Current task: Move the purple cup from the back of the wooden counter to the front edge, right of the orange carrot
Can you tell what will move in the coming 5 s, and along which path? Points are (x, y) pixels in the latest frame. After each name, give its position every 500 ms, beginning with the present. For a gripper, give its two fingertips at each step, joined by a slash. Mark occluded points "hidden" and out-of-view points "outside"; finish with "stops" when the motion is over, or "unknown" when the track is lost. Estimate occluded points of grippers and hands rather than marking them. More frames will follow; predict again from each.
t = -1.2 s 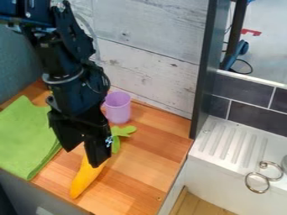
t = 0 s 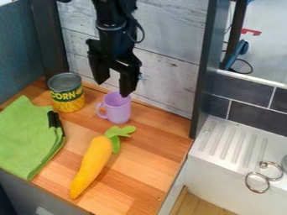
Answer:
purple cup: (117, 108) (117, 108) (117, 108) (116, 108) (115, 107) (109, 105) (120, 116) (129, 142) (125, 167) (118, 189) (118, 189)
black robot gripper: (100, 83)/(125, 96) (106, 92)/(129, 104) (112, 101)/(134, 113) (117, 109)/(132, 117) (122, 114)/(126, 118) (116, 112)/(121, 116) (126, 127)/(131, 132) (134, 156)/(139, 161) (129, 182)/(134, 189) (123, 205)/(128, 212) (104, 171)/(121, 191)

